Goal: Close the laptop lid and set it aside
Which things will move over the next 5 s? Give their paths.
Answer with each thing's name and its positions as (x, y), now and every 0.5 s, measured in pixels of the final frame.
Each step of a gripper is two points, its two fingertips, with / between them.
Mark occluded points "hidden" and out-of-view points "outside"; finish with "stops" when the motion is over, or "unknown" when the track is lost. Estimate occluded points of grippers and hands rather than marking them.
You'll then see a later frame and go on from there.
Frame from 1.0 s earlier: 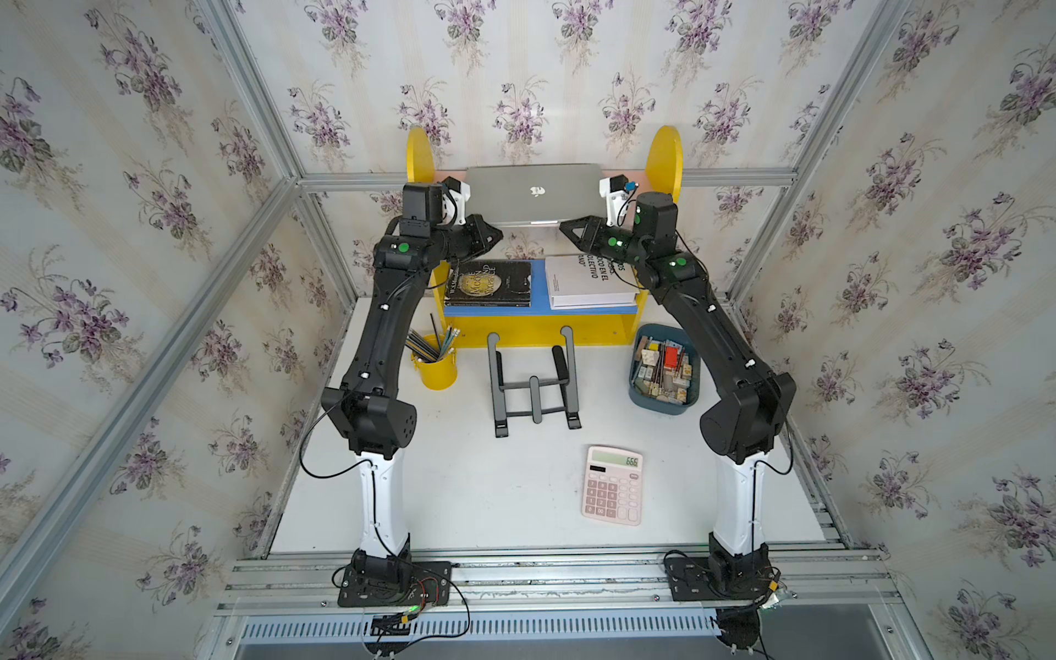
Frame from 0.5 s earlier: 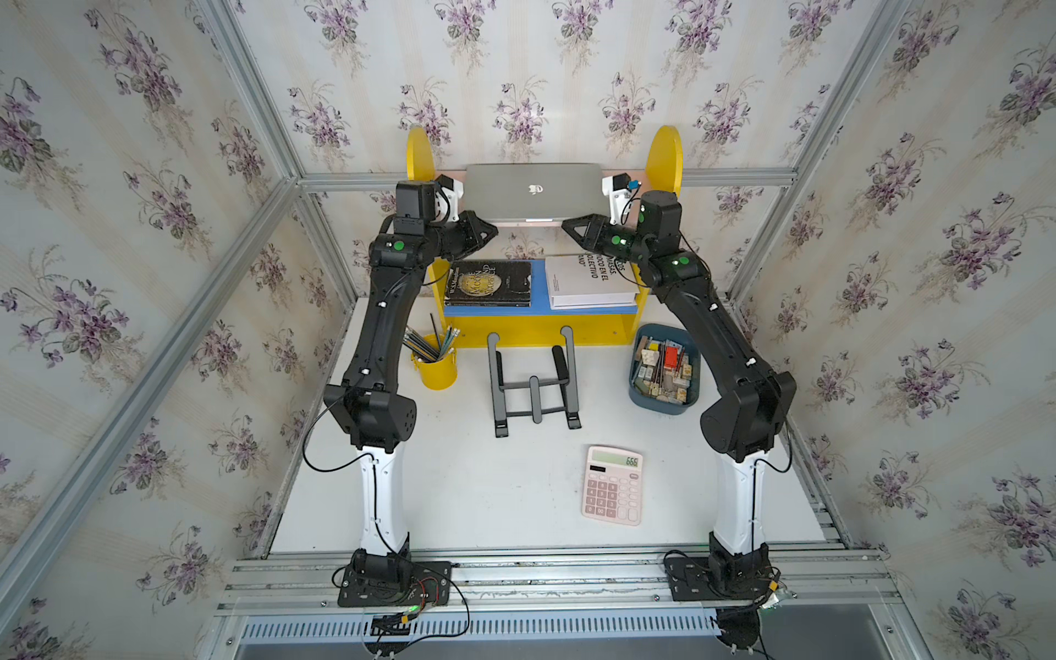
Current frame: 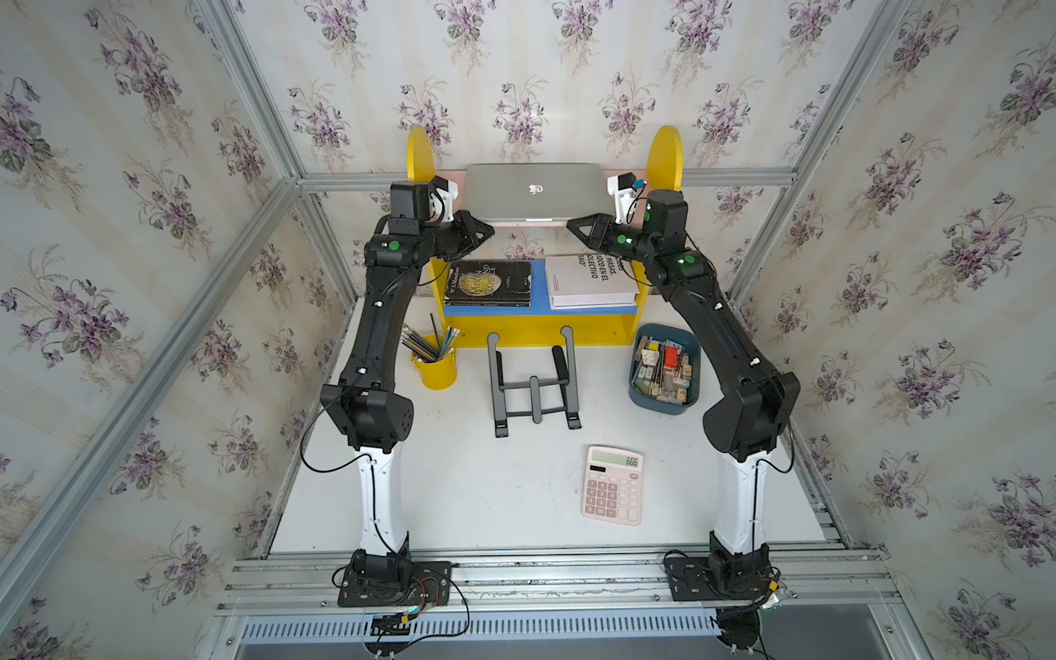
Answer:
robot's left gripper: (487, 230)/(491, 227) (494, 228)/(498, 225) (494, 225)/(497, 223) (489, 228)/(494, 224) (481, 258)/(490, 253) (457, 296)/(478, 292) (439, 332)/(468, 329) (412, 361)/(446, 357) (379, 398)/(417, 387) (371, 394)/(412, 382) (385, 389)/(427, 384)
robot's right gripper: (570, 222)/(574, 225) (579, 223)/(583, 225) (582, 222)/(587, 224) (590, 222)/(596, 225) (608, 252)/(619, 255) (627, 292)/(645, 290) (639, 333)/(673, 327) (673, 357)/(714, 364) (692, 373)/(735, 388) (686, 381)/(730, 394) (679, 385)/(723, 393)

